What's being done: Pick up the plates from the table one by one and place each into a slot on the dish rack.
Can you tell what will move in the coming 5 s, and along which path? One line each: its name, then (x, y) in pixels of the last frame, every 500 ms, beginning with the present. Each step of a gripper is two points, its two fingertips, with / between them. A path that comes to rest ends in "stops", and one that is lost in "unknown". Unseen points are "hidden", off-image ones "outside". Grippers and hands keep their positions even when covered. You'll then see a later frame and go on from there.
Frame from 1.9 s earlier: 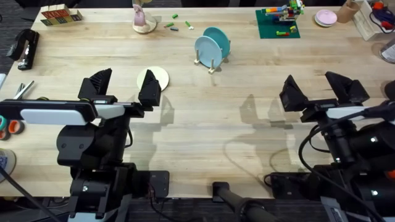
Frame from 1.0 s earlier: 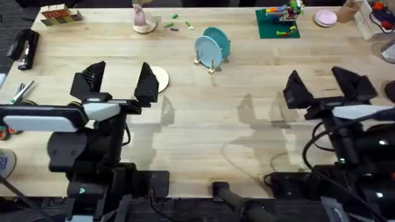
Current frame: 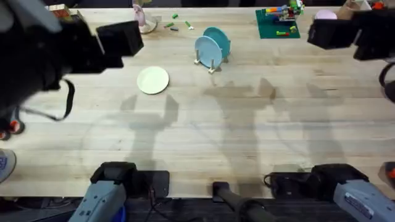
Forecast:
robot's left gripper: (79, 31)/(127, 28) (110, 41)/(147, 37) (111, 42)/(147, 38) (132, 43)/(132, 43) (121, 54)/(121, 54) (125, 67)/(125, 67) (137, 77)/(137, 77) (143, 77)/(143, 77) (143, 77)/(143, 77) (148, 75)/(148, 75) (148, 75)/(148, 75)
robot's right gripper: (317, 28)/(361, 25) (286, 33)/(323, 27) stops

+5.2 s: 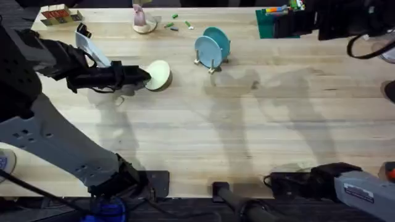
pale yellow plate: (157, 75) (157, 75) (157, 75) (157, 75) (157, 75) (157, 75) (157, 75) (157, 75) (156, 74) (160, 69) (172, 58)
robot's right gripper: (278, 31)/(313, 27) (241, 15)/(273, 17) (195, 27)/(224, 31) (169, 43)/(194, 48) (157, 54)/(182, 59) (155, 60)/(179, 65) (152, 65)/(176, 71) (150, 66)/(171, 73) (159, 73)/(164, 75) (161, 74)/(161, 74) (172, 55)/(172, 55)

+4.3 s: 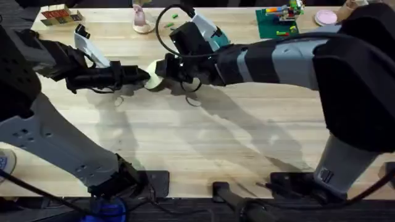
pale yellow plate: (155, 74) (167, 63) (180, 51) (197, 37) (222, 17) (230, 2) (231, 1) hidden hidden (241, 0) (228, 0)
robot's left gripper: (148, 75)/(148, 75) (149, 76)/(149, 76) (135, 63)/(135, 63) (142, 72)/(142, 72) (149, 56)/(149, 56) (153, 50)/(162, 53) (141, 47)/(175, 56) stops
robot's right gripper: (161, 74)/(161, 74) (164, 70)/(164, 70) (182, 51)/(182, 51) (202, 34)/(202, 34) (227, 10)/(227, 10) outside outside outside outside outside outside

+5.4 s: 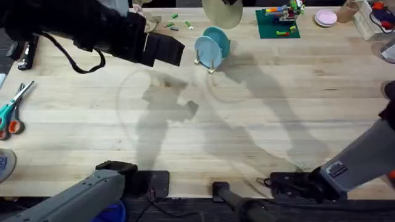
pale yellow plate: (222, 6) (218, 17) (217, 23) (217, 25) (217, 29) (215, 36) (214, 39) (214, 39) (213, 41) (213, 43) (212, 45)
robot's right gripper: outside (223, 10)/(223, 10) (219, 18)/(219, 18) (219, 21)/(219, 21) (219, 22)/(219, 22) (217, 31)/(217, 31) (216, 33)/(216, 33) (215, 33)/(215, 33) (215, 34)/(215, 34) (214, 37)/(214, 37) (213, 38)/(215, 35)

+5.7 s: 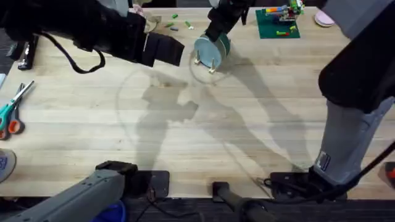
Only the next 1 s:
robot's right gripper: (213, 38)/(215, 36) (219, 17)/(223, 12) (228, 27)/(245, 10)

